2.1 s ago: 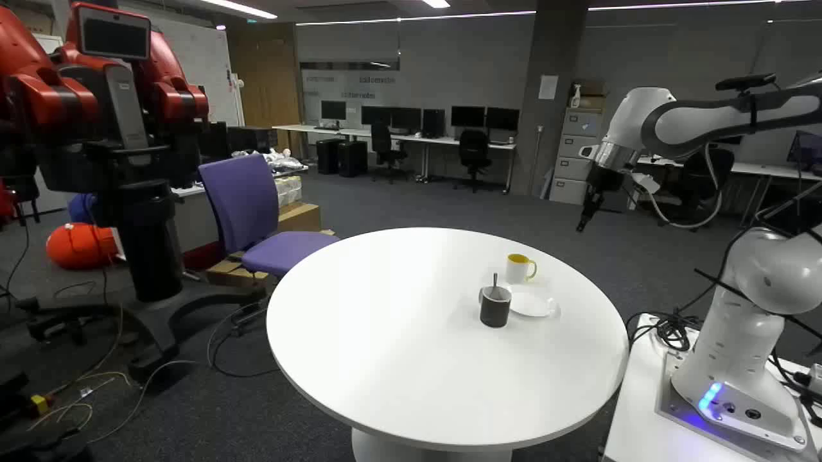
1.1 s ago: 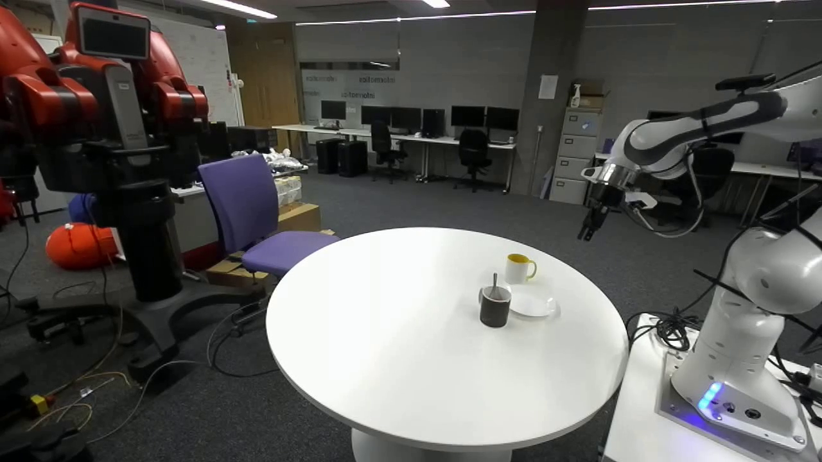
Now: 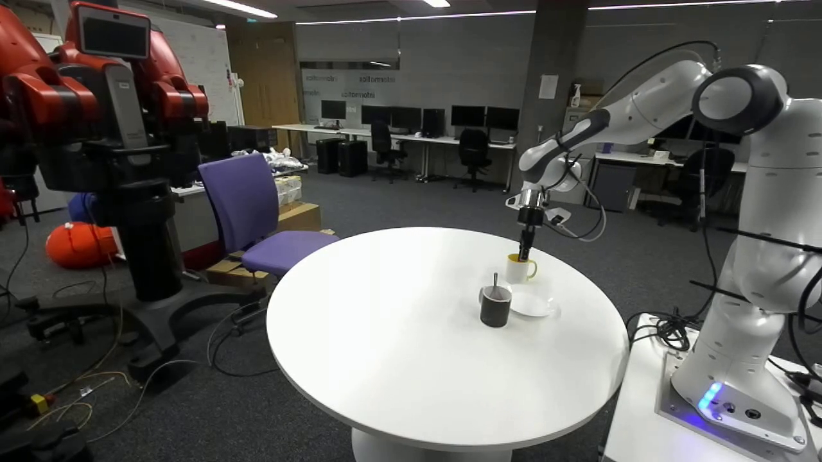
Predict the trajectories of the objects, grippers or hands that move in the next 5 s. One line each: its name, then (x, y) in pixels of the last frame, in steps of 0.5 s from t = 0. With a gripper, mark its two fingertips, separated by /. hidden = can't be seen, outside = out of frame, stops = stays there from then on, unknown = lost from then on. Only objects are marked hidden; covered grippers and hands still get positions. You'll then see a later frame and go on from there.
gripper: (522, 261)/(525, 262) (513, 259)/(516, 263) (507, 253)/(502, 260) (512, 255)/(499, 261) (513, 261)/(500, 262) (513, 261)/(500, 262) (512, 260)/(499, 262) (511, 262)/(498, 264) (502, 268)/(492, 270) (495, 269)/(485, 271) (492, 269)/(484, 271)

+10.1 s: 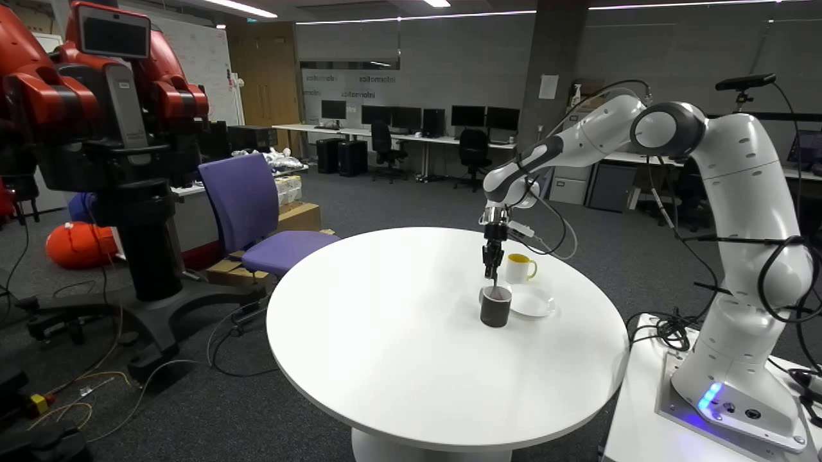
gripper: (493, 279)/(488, 278) (493, 279)/(489, 279) (492, 279)/(491, 279) (495, 280)/(493, 280) (496, 279)/(494, 279) (500, 277)/(496, 277) (501, 278)/(501, 278) (502, 278)/(501, 278) (502, 270)/(502, 270) stops

